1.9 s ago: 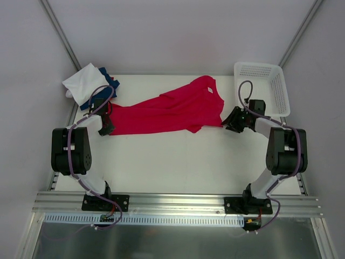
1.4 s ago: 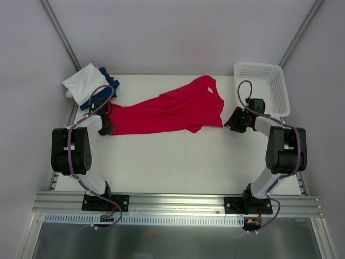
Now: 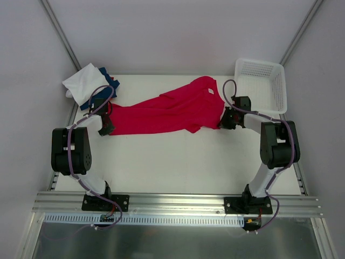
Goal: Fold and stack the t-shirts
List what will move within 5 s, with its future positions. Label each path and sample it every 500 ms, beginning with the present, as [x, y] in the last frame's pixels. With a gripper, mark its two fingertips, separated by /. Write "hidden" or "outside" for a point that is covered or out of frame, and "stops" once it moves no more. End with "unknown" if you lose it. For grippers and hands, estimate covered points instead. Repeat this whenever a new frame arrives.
red t-shirt: [177, 111] [175, 111] [172, 116] [169, 127] [169, 138] [170, 137] [171, 104] [173, 64] [174, 100] [174, 130] [174, 138]
robot's left gripper: [108, 133]/[108, 133] [109, 127]/[109, 126] [99, 96]/[100, 96] [75, 90]/[76, 90] [59, 103]/[60, 103] [64, 83]/[65, 83] [94, 58]/[94, 58] [90, 26]/[90, 26] [113, 113]/[114, 113] [116, 137]/[116, 137] [117, 150]/[122, 144]
robot's right gripper: [218, 126]/[218, 126] [216, 116]/[216, 116] [227, 89]/[227, 89] [254, 84]/[254, 84] [271, 85]/[271, 85] [266, 71]/[266, 71] [232, 54]/[232, 54] [242, 31]/[242, 31] [220, 116]/[220, 116] [219, 146]/[219, 146] [218, 152]/[223, 152]

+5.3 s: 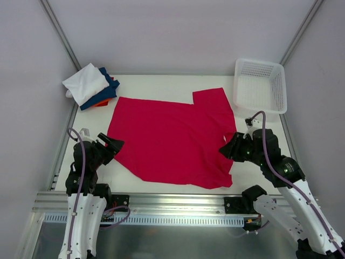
red t-shirt: [175, 140] [175, 140] [175, 140] [175, 140] [175, 140] [174, 139] [172, 136] [172, 129] stops
robot's left gripper: [114, 150]/[122, 141] [111, 144]/[123, 135] [110, 134]/[124, 125] [110, 130]/[124, 122] [110, 126]/[124, 118] [109, 122]/[124, 114] [108, 121]/[123, 113] [108, 121]/[123, 113] [108, 121]/[124, 113] [117, 135]/[131, 127] [125, 147]/[138, 142]
robot's right gripper: [220, 150]/[225, 150] [214, 129]/[214, 129] [212, 121]/[212, 121] [210, 125]/[210, 125] [208, 129]/[208, 129] [207, 128]/[207, 128] [205, 121]/[205, 121] [203, 110]/[203, 110] [202, 105]/[202, 105] [208, 102]/[209, 103] [218, 117]/[219, 117]

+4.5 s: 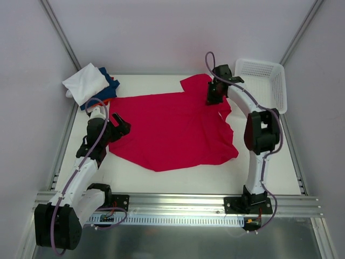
robot's left gripper: [115, 132]/[129, 124] [126, 148]/[138, 142] [129, 145]/[139, 141] [134, 137]/[141, 134] [133, 140]/[140, 138] [132, 143]/[140, 141] [133, 143]/[139, 141] [134, 143]/[137, 142] stops
robot's right gripper: [206, 104]/[207, 105] [217, 114]/[219, 114] [221, 122]/[223, 122] [221, 124]/[223, 124] [222, 125]/[224, 125] [223, 124]/[225, 125] [224, 124]/[226, 124] [224, 124]/[227, 124] [225, 126]/[227, 126] [233, 153]/[235, 153] [230, 165]/[231, 165]

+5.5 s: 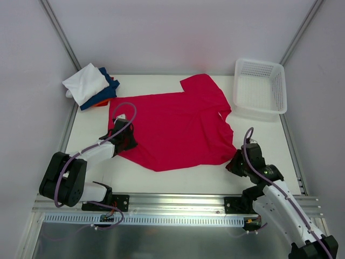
robot's right gripper: [227, 167]/[229, 168] [225, 164]/[227, 165] [225, 162]/[228, 163] [224, 158]/[227, 159] [223, 157]/[227, 158] [223, 158]/[228, 160] [223, 161]/[227, 162] [223, 162]/[227, 164] [222, 160]/[226, 162] [223, 158]/[223, 158] [226, 152]/[226, 152]

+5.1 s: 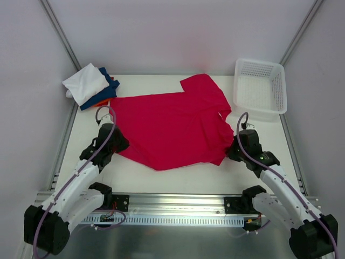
red t-shirt: [172, 126] [172, 124] [172, 121] [172, 119] stops
robot's left gripper: [127, 141]/[128, 141] [114, 150]/[114, 150] [107, 155]/[107, 155] [105, 154]/[105, 153] [108, 143]/[108, 143] [108, 138]/[109, 138] [110, 137]/[110, 136] [110, 131]/[114, 129] [107, 129]/[117, 123] [118, 133]/[119, 133] [121, 138]/[122, 138]
robot's right gripper: [227, 152]/[227, 152] [230, 146]/[230, 146] [230, 140]/[230, 140] [227, 131]/[227, 131] [225, 125]/[225, 125] [222, 121]/[222, 121] [219, 119]/[219, 119] [217, 117]/[220, 118] [219, 112]/[220, 112] [219, 125]/[219, 125] [215, 132]/[215, 132]

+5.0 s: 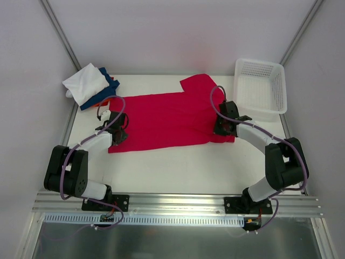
red t-shirt: [172, 117] [172, 118] [173, 123] [174, 126] [174, 126] [174, 126] [174, 126] [173, 128] [170, 133] stops
robot's left gripper: [121, 138]/[122, 138] [122, 140]/[122, 140] [122, 146]/[122, 146] [120, 156]/[120, 156] [119, 150]/[120, 150] [134, 150]/[134, 150] [136, 149]/[136, 149] [132, 154]/[133, 154] [127, 161]/[127, 161] [124, 162]/[126, 161] [123, 151]/[130, 146]
robot's right gripper: [215, 132]/[215, 132] [211, 139]/[211, 139] [208, 149]/[208, 149] [213, 159]/[213, 159] [218, 155]/[218, 155] [217, 151]/[217, 151] [217, 149]/[217, 149] [217, 147]/[217, 147] [218, 145]/[218, 145] [217, 144]/[217, 144] [213, 148]/[213, 148]

